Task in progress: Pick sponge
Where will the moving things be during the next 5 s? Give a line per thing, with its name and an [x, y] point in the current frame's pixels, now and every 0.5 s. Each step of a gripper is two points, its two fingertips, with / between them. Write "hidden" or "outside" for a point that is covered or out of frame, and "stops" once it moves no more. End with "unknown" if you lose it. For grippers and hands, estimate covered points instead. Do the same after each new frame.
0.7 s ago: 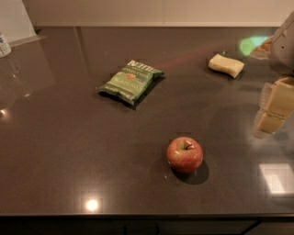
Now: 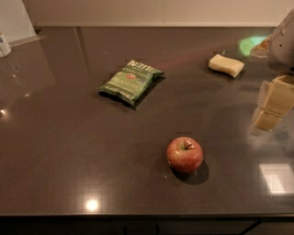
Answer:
robot gripper: [255, 133]/[252, 54] [246, 120]/[259, 51] [238, 107]/[263, 48] [231, 94]/[262, 46] [222, 81]/[256, 45] [220, 75]/[253, 45] [219, 71]/[250, 45] [219, 73]/[249, 50] [219, 76]/[248, 55] [218, 77]/[243, 59] [222, 75]/[235, 63]

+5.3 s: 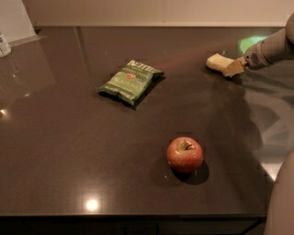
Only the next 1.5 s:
yellow sponge: [224, 65] [218, 62] [210, 58] [207, 50]
robot gripper: [225, 74]/[232, 65] [220, 72]/[228, 63] [215, 69]/[221, 60] [212, 61]/[219, 51]

